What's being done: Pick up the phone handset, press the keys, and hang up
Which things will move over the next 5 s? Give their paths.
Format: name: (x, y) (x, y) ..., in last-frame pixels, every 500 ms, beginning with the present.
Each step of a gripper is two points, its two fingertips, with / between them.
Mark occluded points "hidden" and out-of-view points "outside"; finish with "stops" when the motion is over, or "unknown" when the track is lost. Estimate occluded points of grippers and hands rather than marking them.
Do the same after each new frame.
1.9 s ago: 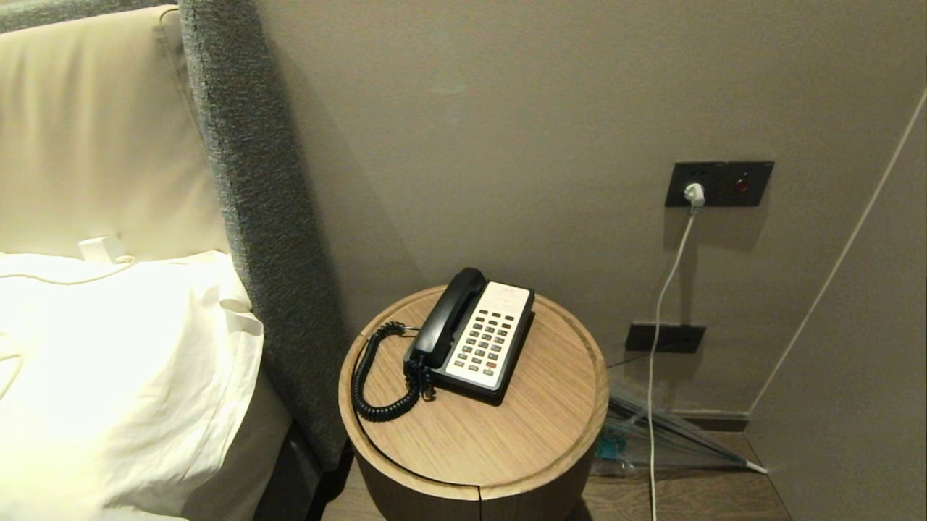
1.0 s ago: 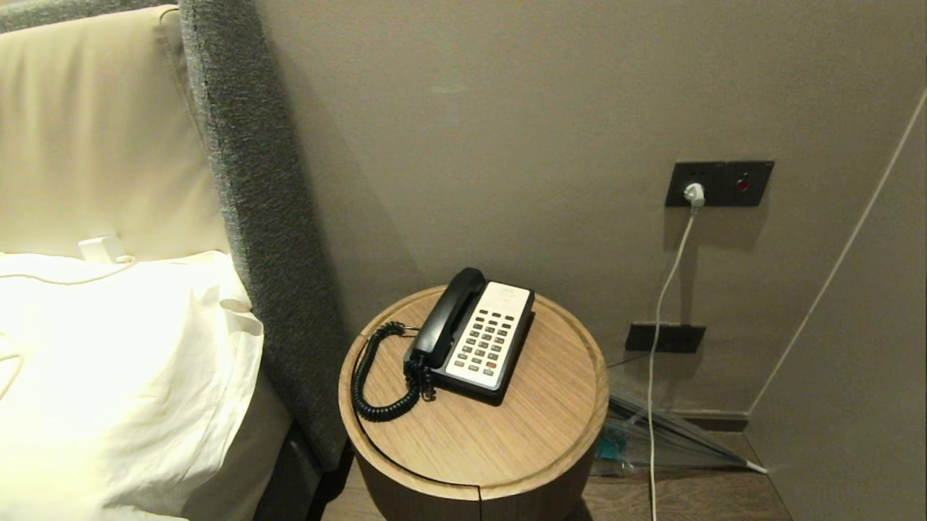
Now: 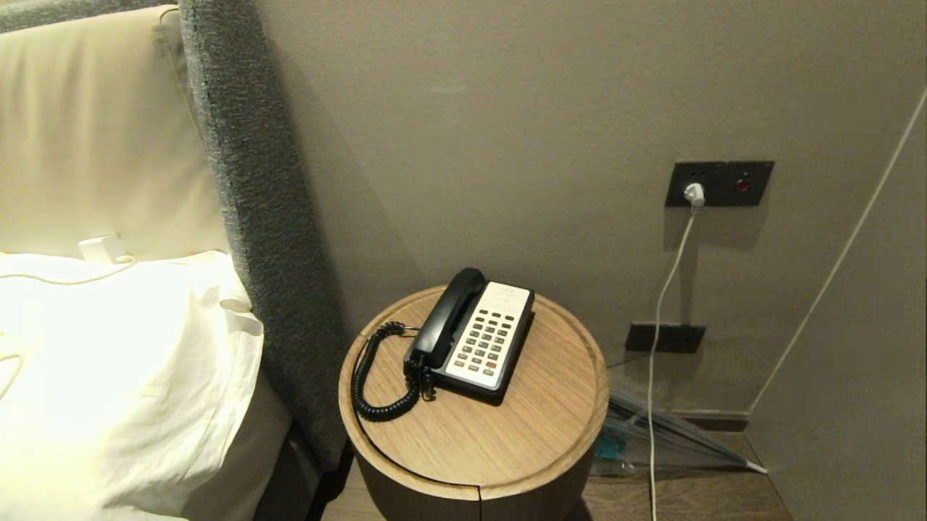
black phone handset: (448, 316) (446, 306) (443, 295) (440, 290) (437, 284) stops
phone base with white keypad: (472, 339) (472, 331) (472, 323) (472, 319) (472, 314) stops
robot's left gripper: outside outside outside outside outside outside outside outside (149, 188)/(152, 188) (336, 252)/(339, 252) (366, 263)/(411, 282)

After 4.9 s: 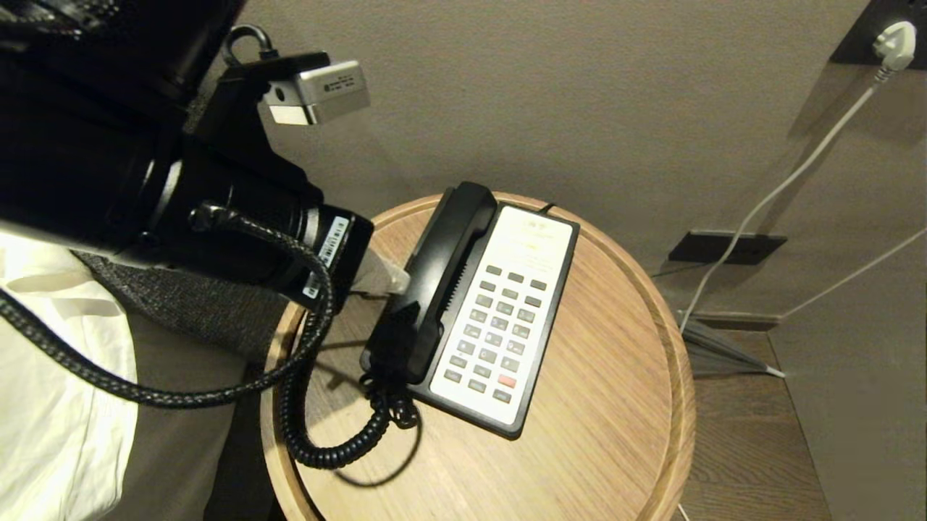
black phone handset: (435, 279) (435, 279) (435, 279) (435, 279) (435, 279) (432, 278) (426, 273) (392, 255) (297, 234) (158, 233) (67, 241)
robot's left gripper: (366, 263)/(404, 278) (365, 263)/(437, 301) (376, 262)/(460, 310) (377, 265)/(464, 315) (375, 267)/(463, 318) (396, 283)/(440, 307) (400, 284)/(434, 303) (376, 255)/(414, 271) (278, 210)/(323, 210) (105, 239)/(133, 205) (23, 275)/(11, 235)

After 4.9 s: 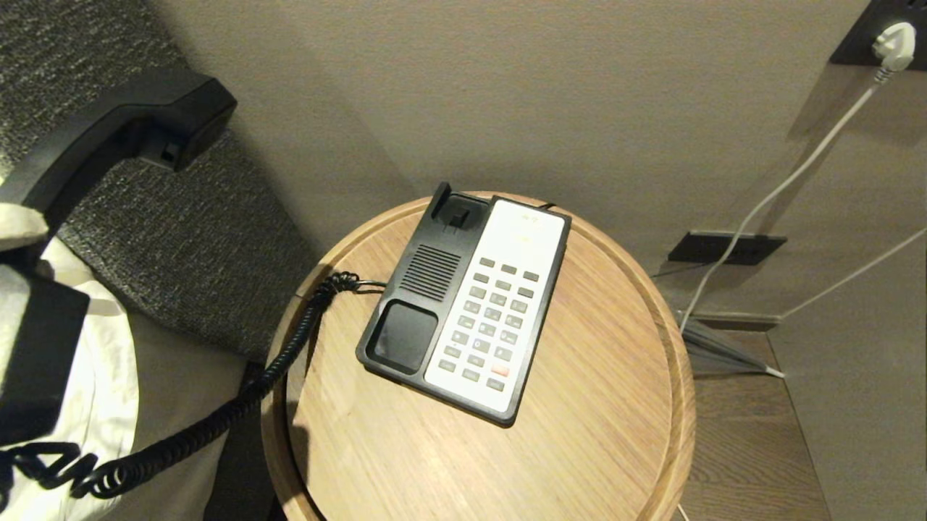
black phone handset: (71, 234) (57, 260) (64, 270) (70, 275) (71, 274) (72, 274) (69, 272) (61, 275) (56, 284) (54, 292) (55, 295)
robot's left gripper: (29, 262)/(20, 218) (10, 294)/outside (22, 306)/(13, 273) (32, 306)/(28, 276) (28, 305)/(23, 274) (35, 304)/(33, 277) (26, 300)/(21, 272) (13, 308)/(5, 280) (12, 328)/(5, 304) stops
robot's right gripper: outside outside outside outside outside (803, 270)/(804, 269) (581, 244)/(583, 244) (534, 274)/(536, 274) (526, 292)/(528, 292) (524, 297)/(526, 296) (523, 300)/(525, 300)

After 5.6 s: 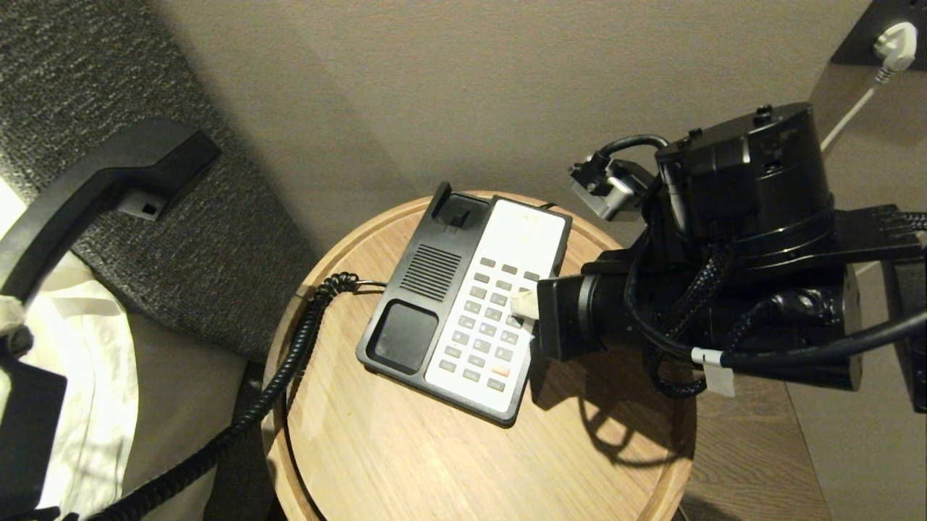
black phone handset: (54, 295) (58, 302) (67, 311) (66, 311) (64, 313) (64, 314) (65, 323) (64, 334) (59, 330) stops
robot's left gripper: (6, 331)/outside (14, 336)/(8, 314) (23, 344)/(20, 324) (22, 343)/(19, 323) (19, 344)/(14, 324) (18, 345)/(13, 324) (21, 356)/(18, 337) (22, 367)/(20, 350) (14, 362)/(10, 344) stops
robot's right gripper: (519, 307)/(521, 306) (518, 296)/(520, 295) (523, 308)/(525, 307) (523, 315)/(524, 314) (518, 320)/(520, 320) (516, 324)/(517, 324) (517, 323)/(519, 323) (511, 328)/(513, 327) (510, 339)/(512, 338) stops

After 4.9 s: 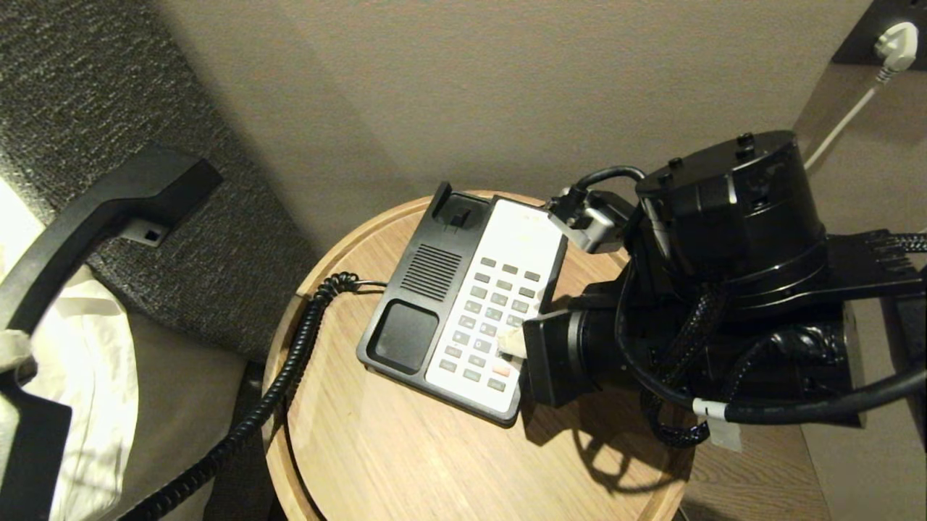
black phone handset: (56, 327) (55, 332) (56, 340) (56, 347) (56, 351) (56, 354) (57, 364) (62, 370) stops
robot's left gripper: (12, 359)/(6, 341) (11, 365)/(6, 348) (11, 371)/(6, 356) (11, 378)/(6, 364) (12, 381)/(8, 366) (8, 383)/(2, 369) (10, 392)/(6, 380) (18, 398)/(16, 387) (19, 399)/(17, 387) (15, 398)/(12, 386) (13, 399)/(10, 388)
robot's right gripper: (505, 337)/(507, 337) (509, 336)/(511, 335) (507, 358)/(509, 357) (500, 376)/(502, 375) (498, 383)/(500, 382) (495, 388)/(498, 387) (497, 385)/(499, 384) (505, 377)/(507, 376) (503, 383)/(505, 382) (499, 389)/(501, 388) (499, 390)/(501, 389)

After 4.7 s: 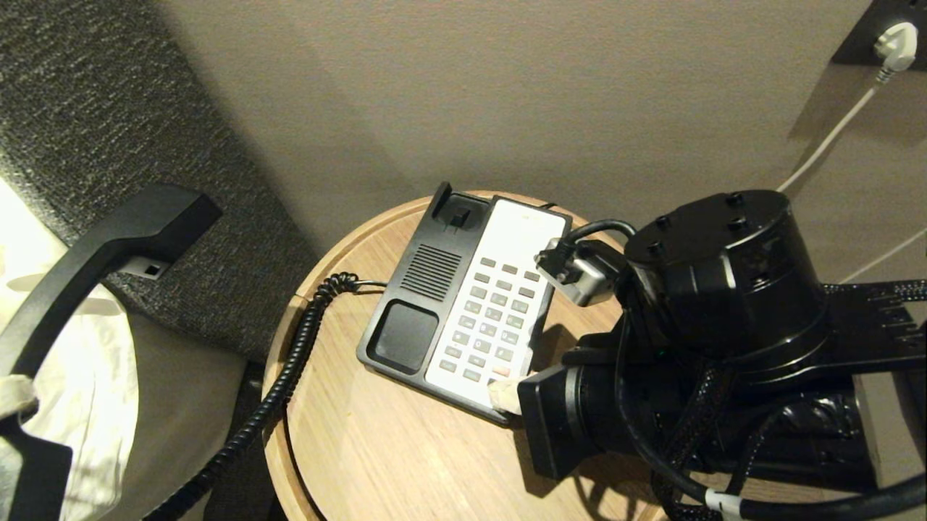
black phone handset: (58, 370) (58, 372) (56, 372) (53, 373) (49, 372) (45, 373) (43, 376) (42, 379) (50, 380) (106, 351) (227, 266)
robot's left gripper: (13, 398)/(9, 387) (12, 400)/(8, 389) (11, 401)/(7, 390) (8, 401)/(3, 391) (1, 401)/outside outside outside outside outside (60, 374)/(69, 369) (254, 272)/(293, 274)
robot's right gripper: (498, 390)/(500, 389) (500, 386)/(502, 385) (505, 380)/(507, 379) (500, 383)/(502, 382) (490, 381)/(492, 380) (492, 383)/(494, 383) (497, 380)/(499, 380) (499, 378)/(501, 377) (505, 362)/(507, 361) (533, 350)/(535, 349) (623, 283)/(625, 283)

